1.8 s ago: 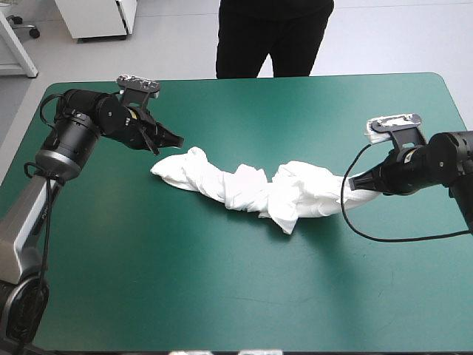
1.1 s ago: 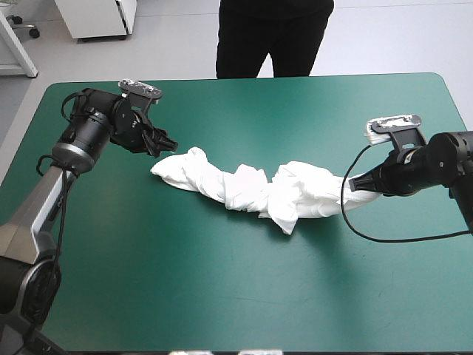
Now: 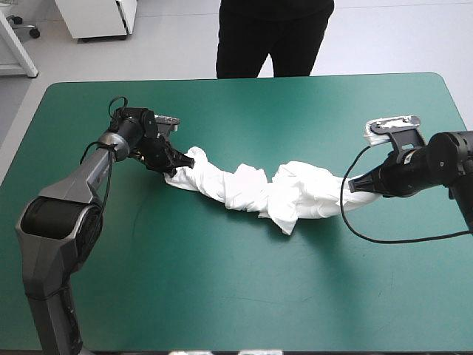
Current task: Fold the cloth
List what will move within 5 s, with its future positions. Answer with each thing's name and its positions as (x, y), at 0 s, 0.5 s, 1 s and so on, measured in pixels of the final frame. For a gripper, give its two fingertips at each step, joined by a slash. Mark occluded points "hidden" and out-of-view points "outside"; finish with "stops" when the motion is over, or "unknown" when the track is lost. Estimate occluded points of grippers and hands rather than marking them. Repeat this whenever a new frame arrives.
white t-shirt: (271, 189) (250, 148) (231, 122) (219, 160) (233, 192) (243, 198) stops
left gripper: (175, 168)/(172, 171) (140, 108)/(138, 113) (112, 58)/(109, 65) outside (103, 151)/(101, 158) (153, 144)/(152, 148) (176, 145)/(174, 149) (173, 138)/(165, 152) (165, 143)/(153, 166) (168, 189)/(154, 217) (199, 251)/(184, 277)
right gripper: (366, 185)/(367, 189) (383, 128)/(384, 134) (397, 81)/(398, 88) outside (398, 158)/(400, 166) (365, 155)/(366, 159) (346, 153)/(347, 157) (347, 140)/(352, 155) (360, 134)/(367, 159) (382, 151)/(389, 181) (389, 174)/(396, 205)

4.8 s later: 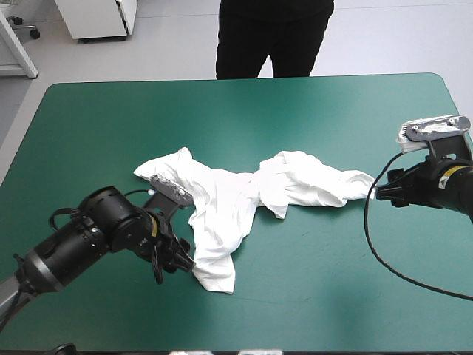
white t-shirt: (245, 198) (245, 198) (245, 198) (245, 198) (245, 198) (246, 196) (249, 184) (251, 164) (249, 182) (248, 199) (271, 218)
left gripper: (188, 244)/(172, 271) (217, 262)/(202, 286) (223, 270)/(210, 288) (218, 278)/(215, 282) (218, 278)/(215, 282) (213, 268)/(210, 272) (178, 208)/(174, 212) (96, 92)/(92, 98) outside outside outside
right gripper: (389, 173)/(395, 205) (390, 175)/(396, 207) (384, 178)/(391, 209) (358, 180)/(363, 204) (355, 173)/(358, 190) (357, 184)/(358, 187) (366, 153)/(368, 157) (391, 77)/(392, 82) outside outside outside

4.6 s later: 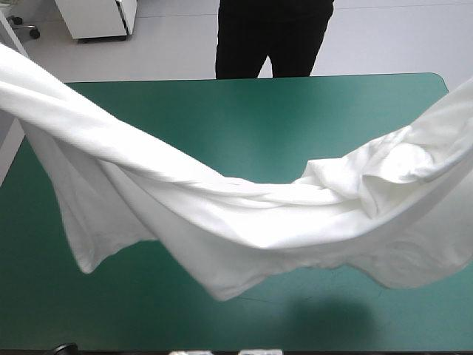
white t-shirt: (248, 201) (274, 220) (299, 238) (295, 232) stops
left gripper: outside outside (166, 151)/(164, 156) (193, 138)/(191, 142) (194, 126)/(188, 138) (172, 118)/(159, 144) (154, 188)/(140, 215) (170, 215)/(157, 237) (168, 227)/(162, 236) stops
right gripper: outside outside (365, 117)/(366, 122) (355, 111)/(356, 115) (358, 101)/(361, 114) (373, 92)/(379, 121) (398, 177)/(403, 210) (390, 208)/(397, 241) (385, 225)/(393, 258) (380, 259)/(386, 288) (378, 274)/(383, 299)

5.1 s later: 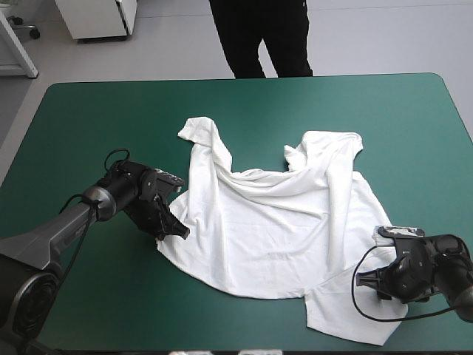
white t-shirt: (292, 231) (289, 224) (281, 175) (249, 177) (270, 209) (270, 214) (268, 216) stops
left gripper: (166, 231)/(163, 234) (162, 216)/(159, 220) (131, 153)/(128, 159) (76, 86)/(74, 95) (18, 92)/(16, 100) (139, 98)/(137, 104) (182, 117)/(180, 121) (192, 127)/(189, 132) (193, 106)/(182, 125) (165, 77)/(156, 101) (132, 93)/(120, 124)
right gripper: (378, 275)/(383, 299) (376, 258)/(378, 265) (408, 166)/(409, 172) outside outside (385, 44)/(387, 49) (345, 79)/(346, 84) (333, 100)/(335, 106) (335, 86)/(339, 107) (371, 79)/(376, 105) (360, 165)/(369, 192)

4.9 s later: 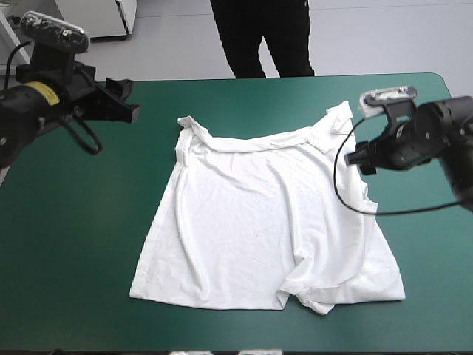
white t-shirt: (268, 217) (268, 217) (268, 217) (268, 217) (269, 216) (296, 211) (327, 205) (344, 202) stops
left gripper: (132, 82)/(120, 112) (135, 128)/(120, 160) (141, 129)/(127, 160) (143, 129)/(128, 160) (143, 129)/(128, 160) (151, 129)/(137, 159) (160, 129)/(147, 158) (159, 135)/(146, 163) (149, 141)/(136, 169) (161, 130)/(146, 156) (192, 134)/(178, 154)
right gripper: (358, 146)/(367, 173) (366, 224)/(374, 251) (357, 220)/(363, 243) (356, 230)/(359, 237) (373, 229)/(373, 234) (403, 202)/(402, 207) (435, 171)/(434, 176) (450, 132)/(447, 143) (424, 115)/(423, 139) (360, 177)/(372, 208) (344, 222)/(358, 250)

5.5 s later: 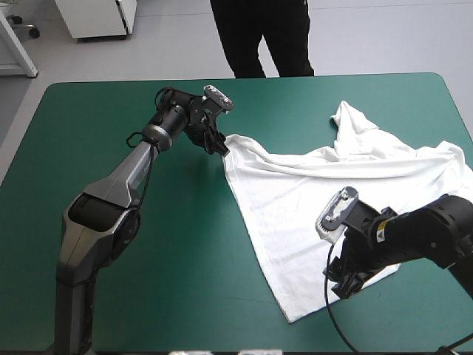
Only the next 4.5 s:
white t-shirt: (344, 202) (344, 202) (344, 202) (344, 202) (344, 202) (339, 196) (320, 175) (302, 147) (283, 111) (221, 114)
left gripper: (224, 138)/(211, 153) (234, 140)/(223, 154) (233, 144)/(227, 151) (233, 147)/(231, 149) (233, 147)/(231, 149) (228, 136)/(225, 139) (208, 95)/(206, 99) (164, 49)/(160, 55) (92, 0)/(87, 7) outside
right gripper: (327, 268)/(343, 291) (329, 274)/(344, 298) (315, 283)/(323, 312) (302, 293)/(305, 325) (293, 304)/(295, 326) (289, 281)/(289, 286) (297, 205)/(299, 209) (346, 113)/(348, 118) (442, 7)/(444, 15) outside

